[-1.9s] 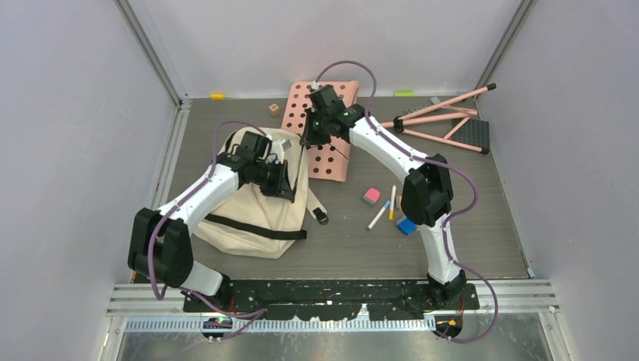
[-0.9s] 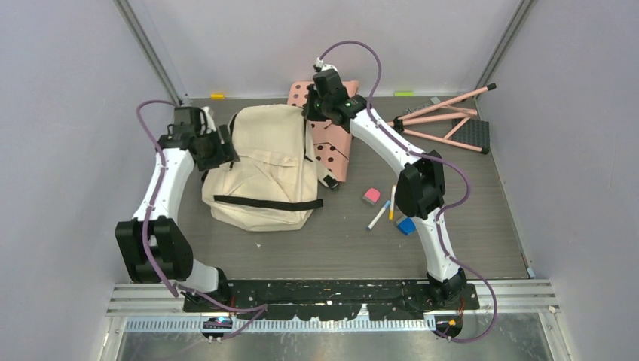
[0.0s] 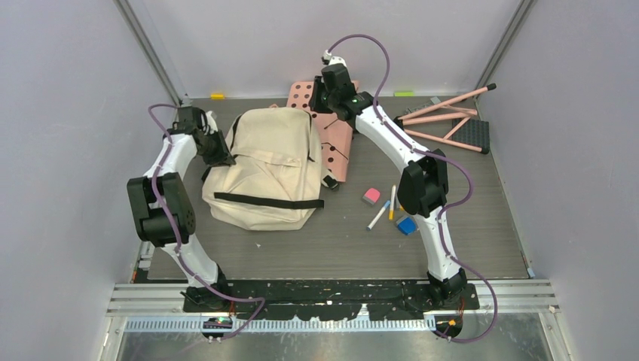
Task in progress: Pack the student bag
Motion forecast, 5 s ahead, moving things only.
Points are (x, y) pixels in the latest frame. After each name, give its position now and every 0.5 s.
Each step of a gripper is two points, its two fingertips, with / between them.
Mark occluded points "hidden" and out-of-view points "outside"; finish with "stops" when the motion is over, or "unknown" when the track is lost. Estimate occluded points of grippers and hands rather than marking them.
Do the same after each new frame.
cream backpack: (267, 171) (268, 171) (270, 172) (276, 177) (282, 182) stops
robot's left gripper: (233, 163)/(236, 162) (236, 162)/(238, 161) (242, 159)/(243, 159) (263, 160)/(263, 160) (245, 168)/(259, 164) (250, 170)/(257, 168) (251, 171)/(256, 169) (252, 175)/(257, 173) (267, 172)/(267, 172) (289, 171)/(290, 170) (281, 173)/(293, 172)
robot's right gripper: (310, 104)/(315, 105) (310, 105)/(315, 105) (311, 106)/(316, 106) (301, 115)/(309, 116) (274, 132)/(288, 131) (271, 142)/(285, 139) (273, 141)/(286, 139) (272, 141)/(286, 139) (273, 143)/(287, 141) (281, 145)/(294, 142) (290, 151)/(307, 147)

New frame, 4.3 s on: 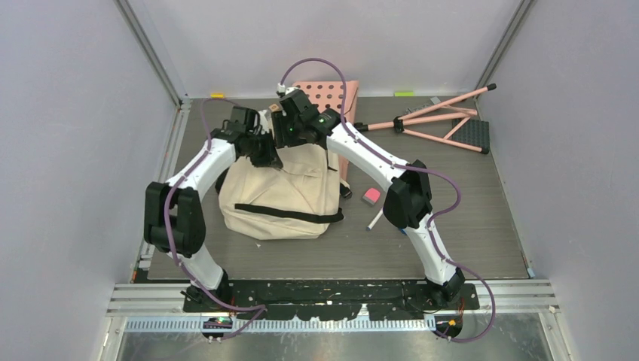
robot's left gripper: (282, 165)/(283, 165) (291, 174)/(294, 174) (251, 158)/(269, 154) (247, 163)/(258, 157) (251, 163)/(258, 159) (255, 163)/(258, 161) stops
robot's right gripper: (275, 145)/(288, 142) (288, 146)/(303, 144) (284, 159)/(300, 154) (271, 167)/(282, 163) (273, 175)/(282, 171) (274, 175)/(283, 171) (282, 173)/(282, 173) (284, 172)/(286, 171) (278, 170)/(285, 168) (278, 173)/(284, 172) (278, 173)/(281, 172)

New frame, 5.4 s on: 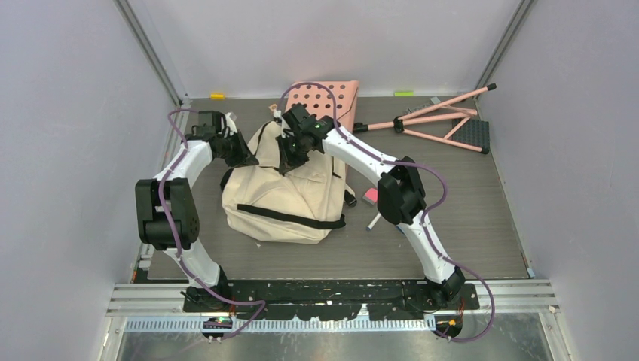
cream backpack: (286, 185) (286, 186) (287, 186) (288, 186) (288, 186) (288, 186) (288, 186) (287, 185) (286, 185) (281, 190) (277, 197)
robot's left gripper: (256, 162)/(257, 162) (257, 162)/(257, 161) (259, 164)/(260, 164) (256, 164)/(257, 164) (256, 164)/(257, 164) (256, 164)/(257, 164) (255, 164)/(255, 164) (252, 165)/(252, 165) (246, 168)/(247, 168) (238, 178)/(239, 178) (229, 197)/(242, 191)
robot's right gripper: (281, 173)/(281, 173) (285, 169)/(285, 169) (287, 172)/(288, 172) (291, 172)/(294, 172) (284, 176)/(289, 176) (285, 175)/(286, 175) (289, 177)/(289, 177) (312, 180)/(312, 180) (329, 180)/(329, 180) (329, 176)/(329, 176) (312, 160)/(312, 160)

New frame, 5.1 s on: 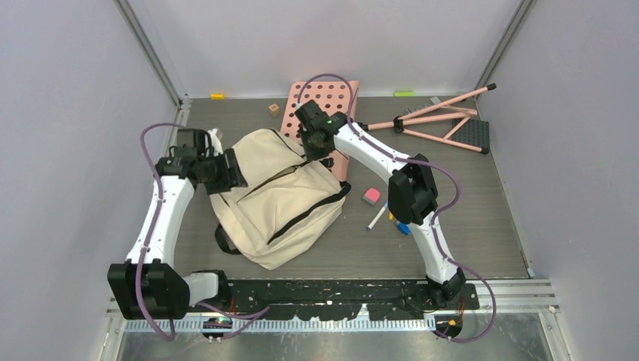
robot's left gripper: (232, 189)/(247, 184) (262, 171)/(278, 175) (260, 178)/(276, 182) (264, 178)/(266, 178) (254, 179)/(254, 179) (255, 186)/(255, 186) (254, 190)/(254, 190) stops
robot's right gripper: (310, 160)/(315, 159) (324, 158)/(343, 156) (334, 187)/(354, 188) (336, 195)/(337, 196) (324, 153)/(324, 153) (308, 128)/(323, 127) (300, 141)/(321, 135) (264, 181)/(285, 167) (257, 212)/(276, 195) (269, 200)/(286, 186) (286, 187)/(286, 186)

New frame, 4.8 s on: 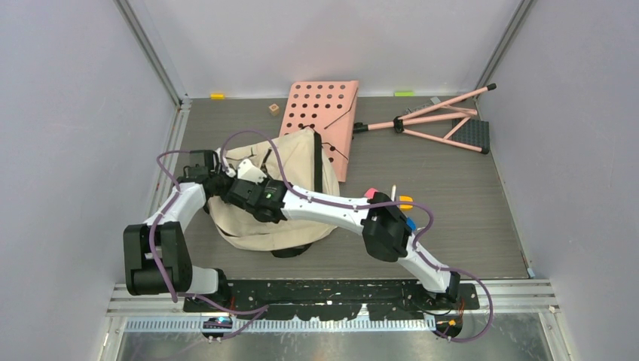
pink eraser: (371, 195) hidden hidden (371, 195) (371, 195) (371, 195) hidden hidden (265, 170) hidden hidden
robot's right gripper: (279, 193)/(283, 189) (290, 178)/(290, 178) (290, 176)/(306, 168) (312, 153)/(338, 149) (367, 177)/(392, 183) (361, 196)/(384, 202) (366, 198)/(378, 201) (340, 166)/(354, 167) (261, 183)/(274, 178) (259, 199)/(271, 195) (254, 212)/(266, 205)

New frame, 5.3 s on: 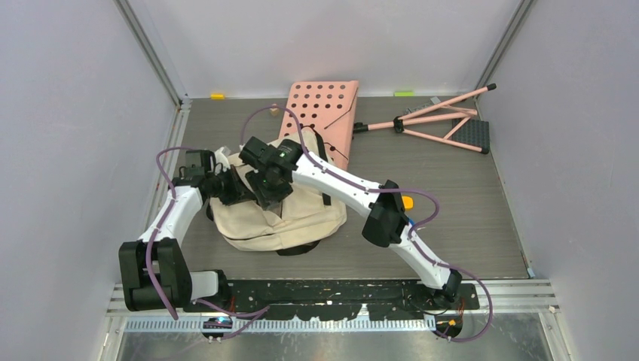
blue eraser: (406, 225) (406, 225) (406, 225) hidden (406, 225) (406, 225) (406, 225) (404, 224) (401, 216) (347, 190) (286, 168)
robot's right gripper: (265, 207)/(278, 200) (278, 207)/(290, 200) (276, 208)/(288, 200) (265, 206)/(284, 194) (320, 164)/(346, 160) (396, 202)/(422, 215) (400, 213)/(422, 230) (395, 214)/(416, 229) (396, 217)/(410, 226) (345, 170)/(362, 175) (242, 183)/(257, 179)

